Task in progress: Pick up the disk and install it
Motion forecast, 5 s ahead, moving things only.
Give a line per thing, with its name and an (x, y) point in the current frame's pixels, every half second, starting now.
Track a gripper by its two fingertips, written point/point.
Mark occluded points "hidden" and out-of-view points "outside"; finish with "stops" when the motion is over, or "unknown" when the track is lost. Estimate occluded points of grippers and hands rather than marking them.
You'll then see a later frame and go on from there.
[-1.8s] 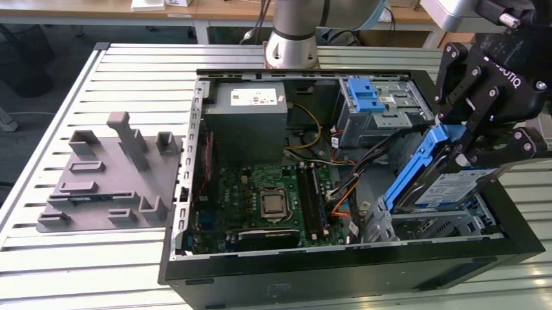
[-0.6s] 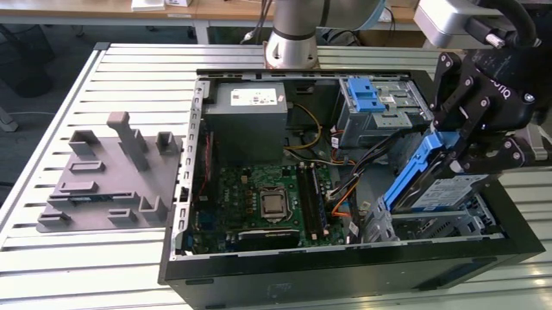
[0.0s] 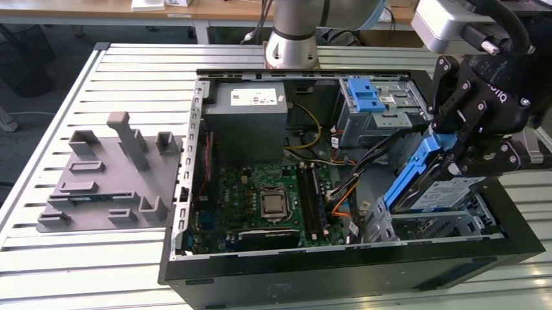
hard disk in blue caddy: (447, 179) (445, 182) (443, 184) (442, 186) (440, 188) (438, 190) (437, 192) (435, 194) (433, 196) stops
gripper: (431, 155)/(441, 175) (429, 157)/(439, 177) (428, 160)/(438, 179) (426, 162)/(436, 181) (424, 164)/(434, 184) (422, 167)/(432, 186) (421, 169)/(430, 188) (419, 172)/(428, 191) (417, 174)/(426, 193) (415, 176)/(424, 195) (414, 178)/(422, 197)

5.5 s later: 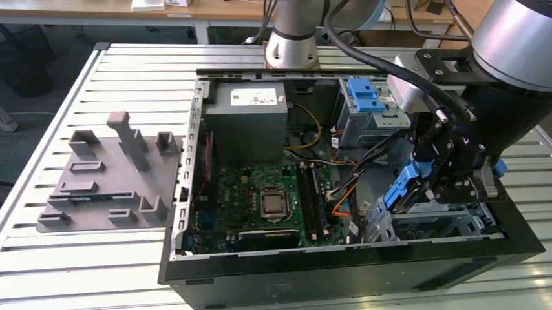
hard disk in blue caddy: (430, 201) (411, 221) (407, 225) stops
gripper: (414, 178)/(422, 197) (413, 177)/(423, 199) (412, 178)/(422, 201) (414, 184)/(419, 196) (416, 190)/(416, 190) (416, 190)/(416, 190) (416, 190)/(416, 190) (416, 190)/(416, 190) (426, 189)/(426, 190) (441, 189)/(442, 189) (450, 188)/(450, 188)

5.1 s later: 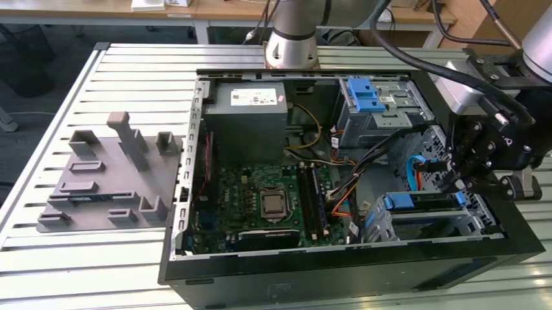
gripper: (450, 187)/(450, 188) (451, 183)/(452, 183) (458, 179)/(459, 180) (457, 173)/(457, 174) (456, 167)/(456, 167) (454, 163)/(454, 163) (452, 161)/(453, 161) (452, 160)/(452, 160) (450, 160)/(450, 160) (448, 159)/(448, 159) (445, 155)/(447, 160)

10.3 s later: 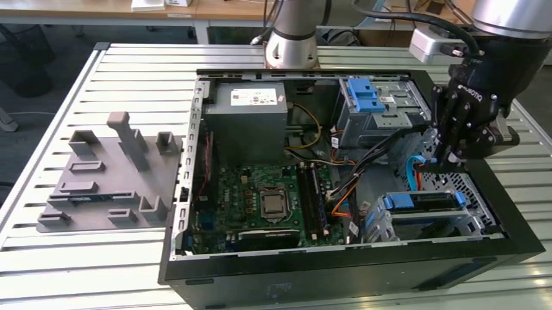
gripper: (441, 162)/(446, 170) (441, 164)/(447, 171) (442, 165)/(444, 168) (437, 160)/(439, 163) (438, 168)/(441, 171) (440, 174)/(442, 177) (438, 172)/(440, 175) (440, 178)/(442, 182) (442, 181)/(444, 185) stops

